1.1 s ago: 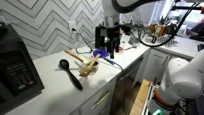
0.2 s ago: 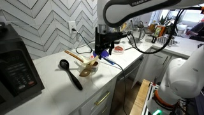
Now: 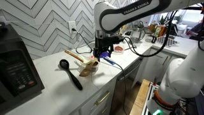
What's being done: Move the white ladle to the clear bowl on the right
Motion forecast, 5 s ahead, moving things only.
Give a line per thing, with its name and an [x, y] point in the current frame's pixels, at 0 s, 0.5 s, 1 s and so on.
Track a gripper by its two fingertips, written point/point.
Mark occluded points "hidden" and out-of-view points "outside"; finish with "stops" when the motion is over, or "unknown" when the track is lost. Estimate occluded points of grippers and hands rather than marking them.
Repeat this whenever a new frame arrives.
white ladle: [83, 58] [83, 58] [83, 58] [83, 58] [83, 58] [83, 58] [82, 59] [81, 59] [81, 52] [90, 46] [99, 40]
wooden spatula with hole: [89, 67] [89, 67] [89, 67] [89, 67] [89, 67] [89, 67] [89, 67] [92, 68] [95, 68] stops
brown ladle: [82, 59] [82, 59] [82, 59] [82, 59] [82, 59] [82, 59] [81, 60] [80, 64] [81, 66] stops
gripper: [109, 57]/[99, 61] [108, 57]/[97, 58] [106, 55]/[95, 55] [105, 60]/[96, 60] [102, 60]/[93, 60] [99, 61]/[91, 60] [95, 62]/[90, 61] [92, 61]/[91, 61] [89, 49]/[89, 49] [106, 40]/[105, 39] [107, 38]/[107, 38]

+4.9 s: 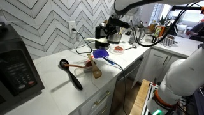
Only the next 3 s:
white ladle: [98, 40] [107, 39] [118, 38] [121, 37] [121, 40] [122, 44] [119, 47]
gripper: [107, 39]/[106, 39] [115, 37]/[115, 37] [124, 36]/[124, 36] [127, 35]/[127, 35] [125, 37]/[125, 37] [126, 41]/[125, 41] [124, 44]/[124, 44]

